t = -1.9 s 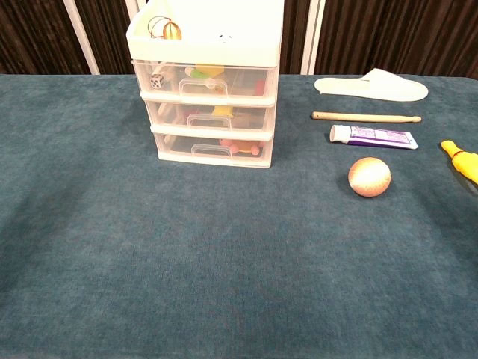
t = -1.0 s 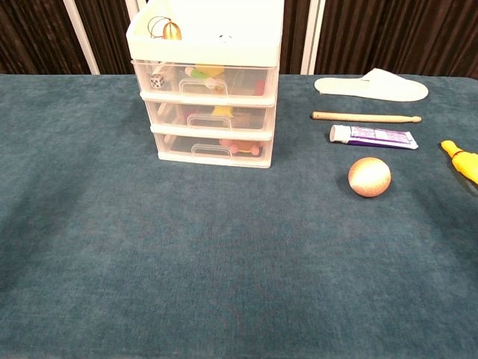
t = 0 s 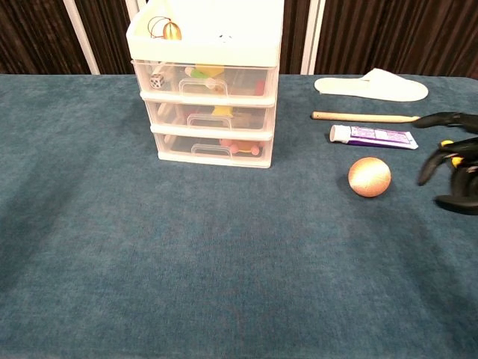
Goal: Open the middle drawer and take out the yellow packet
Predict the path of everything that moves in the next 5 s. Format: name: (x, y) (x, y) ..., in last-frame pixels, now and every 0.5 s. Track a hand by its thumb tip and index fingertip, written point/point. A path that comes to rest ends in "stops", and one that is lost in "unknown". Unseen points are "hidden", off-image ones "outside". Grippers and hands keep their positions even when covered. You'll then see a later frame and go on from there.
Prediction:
robot hand: (437, 200)/(414, 124) (330, 201)/(319, 132) (255, 199)/(253, 138) (230, 185)/(235, 134) (217, 172)/(226, 130) (207, 169)/(218, 130) (194, 166)/(206, 128) (183, 162)/(196, 125) (179, 159)/(191, 125) (176, 157)/(189, 124) (172, 159)/(186, 124)

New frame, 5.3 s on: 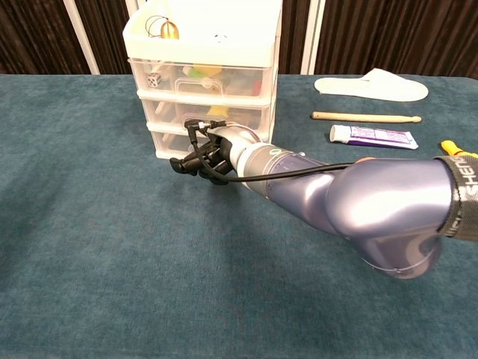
yellow packet: (218, 111) (213, 116) (211, 121) (211, 121) hidden (211, 121) (211, 121) (211, 121) (207, 125) (204, 131) (202, 138)
clear plastic drawer: (208, 102) (204, 107) (201, 113) (201, 113) (201, 113) (201, 113) (201, 113) (201, 113) (199, 117) (195, 124) (193, 132)
robot hand: (172, 161)/(186, 125) (166, 169)/(177, 132) (166, 180)/(173, 142) (168, 187)/(173, 147) (177, 163)/(177, 116) (194, 154)/(192, 107) (204, 160)/(198, 114) (202, 163)/(196, 117) (193, 161)/(187, 118) (191, 168)/(184, 125) (191, 175)/(183, 132)

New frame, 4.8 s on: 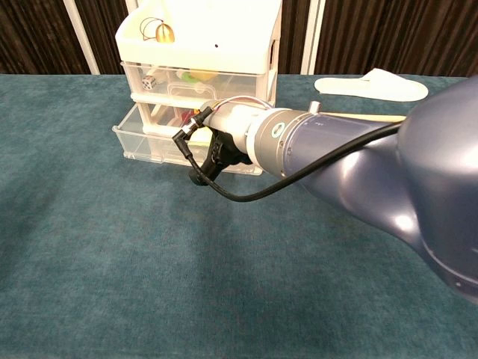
yellow packet: (202, 135) (201, 141) (200, 146) stops
clear plastic drawer: (193, 129) (191, 136) (190, 141) (189, 144) stops
robot hand: (191, 173)/(184, 129) (190, 179)/(182, 137) (190, 188)/(181, 143) (188, 190)/(179, 145) (190, 188)/(179, 144) (195, 158)/(182, 105) (197, 134)/(173, 82) (197, 137)/(160, 92) (196, 150)/(158, 111) (205, 156)/(163, 125) (213, 150)/(167, 124)

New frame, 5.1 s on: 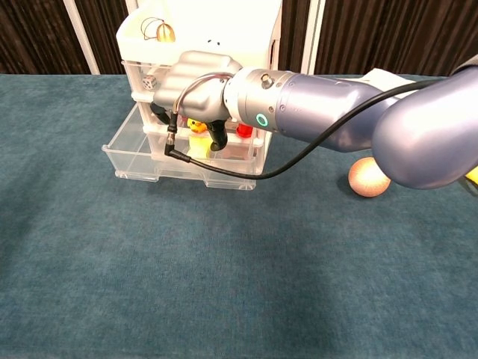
yellow packet: (199, 148) (197, 149) (195, 150) (192, 150) (192, 150) (191, 152) (185, 135) (224, 124) (294, 125) (312, 162) (314, 187)
robot hand: (214, 148)/(168, 123) (211, 162)/(169, 143) (206, 157)/(177, 144) (202, 155)/(179, 145) (204, 157)/(184, 148) (203, 160)/(185, 151) (197, 144)/(177, 133) (237, 132)/(215, 120) (310, 131)/(283, 121) (322, 169)/(298, 155) (331, 175)/(294, 151)

